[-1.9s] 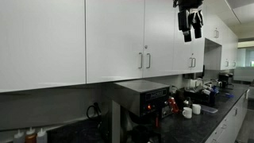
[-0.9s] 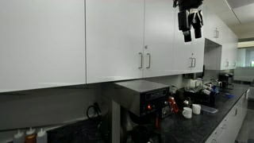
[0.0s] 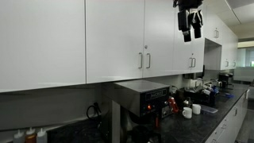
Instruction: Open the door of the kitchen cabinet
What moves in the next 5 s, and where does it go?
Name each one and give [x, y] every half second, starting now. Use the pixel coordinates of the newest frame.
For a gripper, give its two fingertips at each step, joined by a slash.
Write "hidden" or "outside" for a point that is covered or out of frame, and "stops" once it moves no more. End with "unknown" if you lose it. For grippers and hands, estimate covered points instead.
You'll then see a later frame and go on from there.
gripper: [197, 38]/[188, 41] [184, 37]/[176, 42] [178, 43]/[168, 50] [178, 43]/[168, 50] [175, 42]/[165, 48] [172, 45]/[162, 52] [172, 51]/[161, 58] [169, 53]/[159, 60] [161, 49]/[151, 56] [161, 47]/[151, 53] [165, 51]/[154, 57]

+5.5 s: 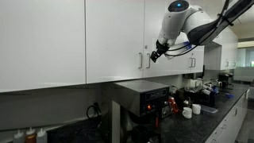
white cabinet door with metal handle: [159, 38] [159, 38] [159, 38] [159, 38] [159, 38] [159, 38] [159, 38] [160, 38] [161, 38] [163, 38] [165, 38]
gripper: [164, 56]/[154, 61] [162, 57]/[152, 63] [160, 58]/[151, 64] [157, 58]/[148, 64] [157, 58]/[148, 64] [157, 56]/[148, 63] [158, 55]/[149, 62] [159, 53]/[150, 61] [162, 52]/[153, 60] [167, 50]/[157, 58] [172, 48]/[162, 56]

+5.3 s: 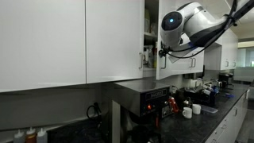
white cabinet door with metal handle: [166, 39] [168, 39] [169, 39] [172, 39] [175, 40] [178, 40] [180, 40] stops
gripper: [175, 48]/[164, 56] [179, 47]/[167, 55] [183, 47]/[171, 55] [186, 47]/[174, 55] [189, 48]/[176, 55] [201, 48]/[186, 55] [212, 42]/[196, 49] [211, 44]/[194, 49] [204, 47]/[189, 50] [200, 44]/[186, 49] [198, 43]/[184, 51]

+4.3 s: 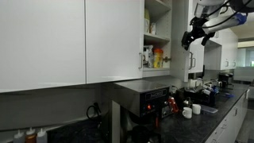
white cabinet door with metal handle: [181, 40] [181, 40] [181, 40] [181, 40] [184, 40] [187, 40] [190, 40] stops
gripper: [201, 44]/[186, 49] [199, 44]/[184, 50] [199, 41]/[185, 49] [199, 40]/[185, 49] [204, 40]/[190, 49] [212, 39]/[197, 48] [219, 39]/[202, 48] [219, 39]/[202, 48] [209, 43]/[192, 51] [190, 49]/[175, 52] [181, 52]/[166, 50]

